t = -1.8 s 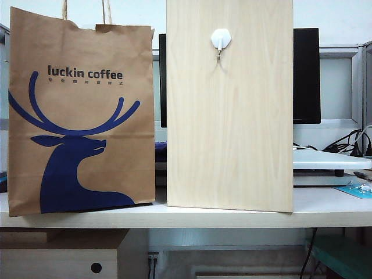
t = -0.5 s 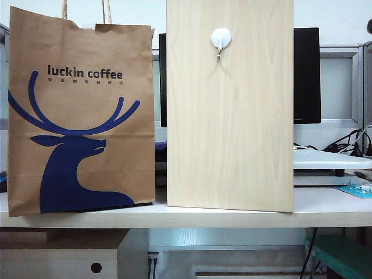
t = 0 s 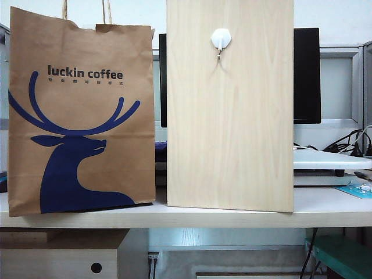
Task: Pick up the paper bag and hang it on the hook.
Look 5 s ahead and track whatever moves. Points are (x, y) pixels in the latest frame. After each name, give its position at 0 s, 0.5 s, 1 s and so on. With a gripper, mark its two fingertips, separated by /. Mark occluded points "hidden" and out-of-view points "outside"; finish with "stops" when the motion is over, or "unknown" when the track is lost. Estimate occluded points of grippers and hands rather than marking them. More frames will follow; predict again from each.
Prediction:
brown paper bag with blue deer logo: (82, 116) (82, 116) (83, 118) (84, 118) (84, 118) (83, 117) (83, 118) (83, 116) (79, 106) (73, 108) (70, 112)
robot's left gripper: outside outside (69, 7)/(87, 1) (79, 11)/(87, 8) (88, 14)/(105, 11) outside (62, 8)/(82, 3) (82, 25)/(90, 23) (82, 2)/(83, 1) outside outside

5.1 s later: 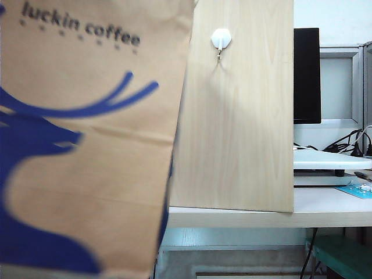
brown paper bag with blue deer logo: (70, 113) (97, 119) (151, 148) (181, 174) (174, 194) (163, 209) (159, 218) (161, 223) (176, 230) (204, 238) (232, 245)
robot's left gripper: outside outside outside (192, 33)/(193, 32) (198, 58)/(199, 57) (193, 70)/(195, 69) (188, 90)/(190, 89) (187, 90)/(189, 90) (182, 100)/(188, 97) (178, 100)/(192, 95) (166, 88)/(167, 88)

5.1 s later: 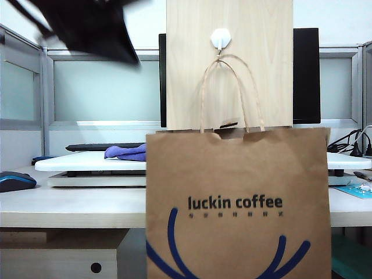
robot's left gripper: (155, 66)/(157, 66) outside outside outside outside outside outside stops

